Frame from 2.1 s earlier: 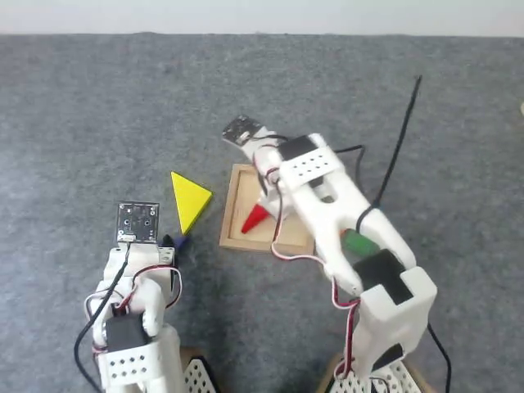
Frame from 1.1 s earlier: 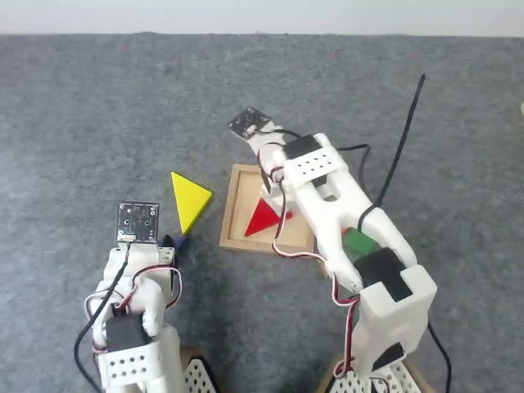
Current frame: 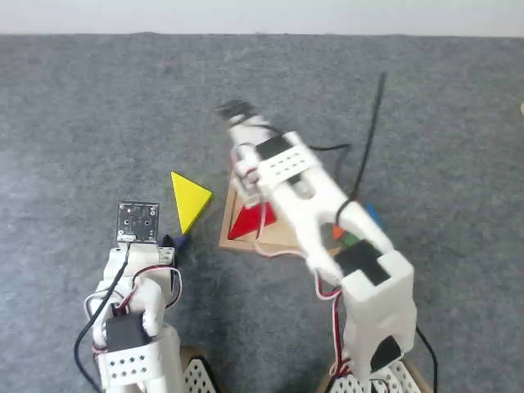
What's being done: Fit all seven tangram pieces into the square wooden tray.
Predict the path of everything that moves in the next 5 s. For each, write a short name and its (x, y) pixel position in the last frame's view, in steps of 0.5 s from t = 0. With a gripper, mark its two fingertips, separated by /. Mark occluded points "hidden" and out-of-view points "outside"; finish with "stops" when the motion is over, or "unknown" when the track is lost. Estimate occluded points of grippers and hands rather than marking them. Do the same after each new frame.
left gripper: (152, 239)/(167, 236) (152, 239)/(167, 236) (152, 239)/(167, 236) (142, 230)/(160, 228) (118, 223)/(142, 230) (112, 213)/(141, 223) (135, 195)/(165, 203) (167, 190)/(201, 199) (167, 196)/(208, 201) (170, 196)/(212, 194) (172, 199)/(211, 194)
right gripper: (250, 205)/(264, 197) (265, 218)/(281, 214) (256, 205)/(271, 201) (251, 192)/(266, 188) (311, 220)/(327, 216) (352, 238)/(368, 235) (361, 244)/(377, 241) (365, 251)/(382, 248) (377, 246)/(392, 243) (378, 244)/(392, 239) (377, 244)/(391, 239)

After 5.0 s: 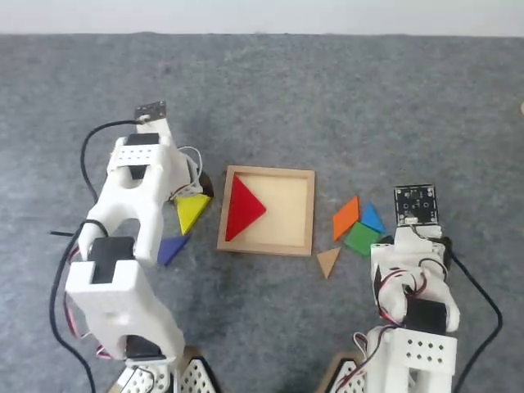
large red triangle: (243, 208) (243, 208) (243, 208) (243, 208) (245, 208) (246, 208) (247, 208) (251, 208) (254, 209) (258, 210) (263, 211)
large yellow triangle: (189, 201) (187, 198) (187, 193) (190, 191) (203, 192) (216, 193) (229, 195) (256, 199) (271, 201) (274, 199) (280, 197)
left gripper: (172, 199)/(211, 194) (172, 197)/(211, 196) (172, 191)/(208, 194) (174, 188)/(204, 192) (170, 177)/(198, 181) (166, 166)/(193, 171) (186, 177)/(207, 183) (228, 195)/(244, 201) (231, 201)/(246, 209) (235, 211)/(249, 219) (251, 219)/(265, 228)

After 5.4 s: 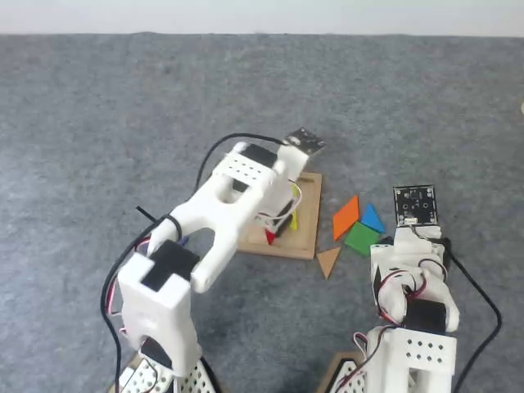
large red triangle: (268, 211) (261, 205) (251, 206) (246, 206) stops
large yellow triangle: (284, 195) (281, 194) (269, 197) (264, 198) (265, 193) (270, 190) (277, 191) (279, 193) (283, 197) (288, 201) (290, 203)
left gripper: (264, 226)/(278, 235) (255, 217)/(269, 224) (240, 219)/(254, 227) (238, 208)/(251, 215) (250, 220)/(263, 229) (272, 218)/(286, 227) (278, 189)/(292, 196) (251, 164)/(265, 170) (248, 155)/(262, 159) (244, 146)/(259, 149) (233, 145)/(249, 148)
right gripper: (377, 244)/(391, 239) (377, 244)/(391, 239) (377, 244)/(391, 239) (377, 244)/(391, 239) (377, 244)/(391, 239) (377, 244)/(391, 239) (377, 244)/(391, 239) (377, 244)/(391, 239) (377, 243)/(391, 238) (377, 242)/(391, 236) (364, 234)/(378, 228)

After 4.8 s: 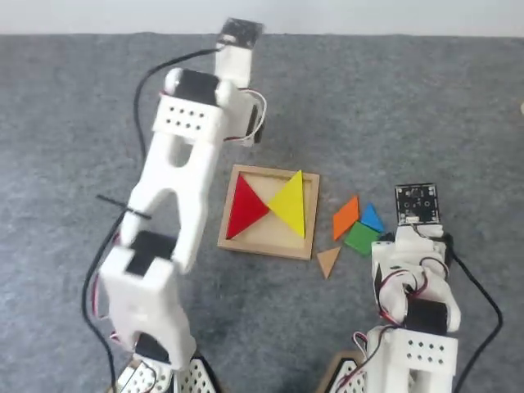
large red triangle: (245, 207) (245, 207) (245, 207) (245, 207) (245, 207) (244, 208) (243, 209) (238, 215) stops
large yellow triangle: (291, 204) (288, 202) (286, 200) (284, 199) (286, 203) (285, 204) (282, 204) (271, 197) (266, 192) stops
left gripper: (242, 140)/(257, 143) (221, 153)/(237, 154) (201, 165)/(217, 165) (185, 175)/(201, 174) (185, 175)/(201, 174) (186, 175)/(203, 175) (190, 176)/(206, 175) (177, 175)/(193, 174) (128, 164)/(144, 160) (100, 159)/(116, 153) (99, 159)/(115, 153)
right gripper: (377, 242)/(391, 236) (343, 223)/(358, 217) (308, 205)/(325, 198) (277, 191)/(294, 184) (256, 195)/(273, 187) (251, 200)/(268, 193) (247, 203)/(265, 196) (233, 202)/(251, 194) (207, 212)/(225, 202) (208, 201)/(227, 193) (222, 184)/(241, 179)

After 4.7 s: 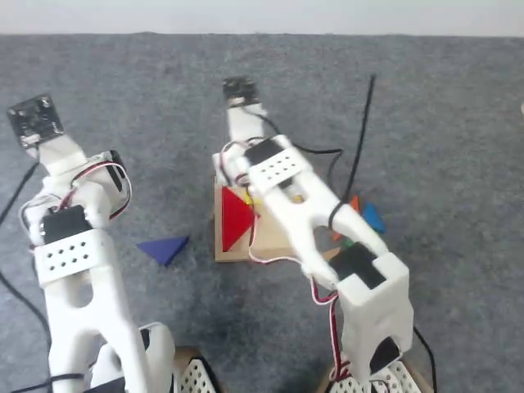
left gripper: (99, 159)/(115, 153) (99, 159)/(115, 153) (99, 159)/(115, 153) (111, 167)/(127, 163) (131, 180)/(147, 178) (151, 194)/(167, 194) (161, 201)/(177, 203) (163, 202)/(180, 205) stops
right gripper: (224, 183)/(242, 178) (221, 184)/(240, 179) (213, 194)/(232, 187) (235, 202)/(254, 196) (277, 210)/(297, 205) (319, 219)/(341, 214) (318, 225)/(346, 223) (299, 225)/(335, 227) (301, 219)/(341, 224) (316, 213)/(355, 224) (330, 206)/(368, 223)

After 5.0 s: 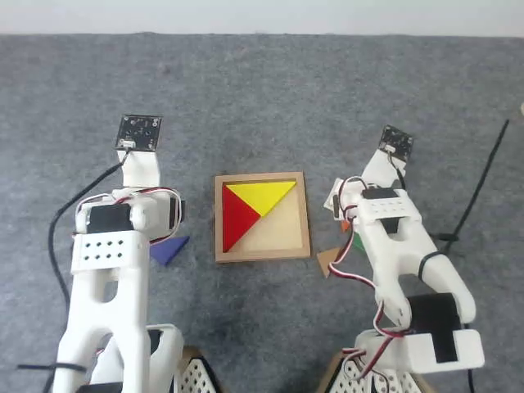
orange parallelogram: (347, 213) (346, 211) (344, 210) (343, 210) (339, 209) (312, 212) (288, 212) (287, 212) (290, 215) stops
right gripper: (330, 206)/(368, 223) (330, 205)/(368, 221) (326, 207)/(364, 220) (324, 206)/(358, 215) (321, 201)/(352, 209) (295, 205)/(326, 213) (271, 206)/(301, 213) (266, 203)/(300, 212) (264, 202)/(301, 213) (260, 200)/(297, 211) (256, 198)/(293, 208)

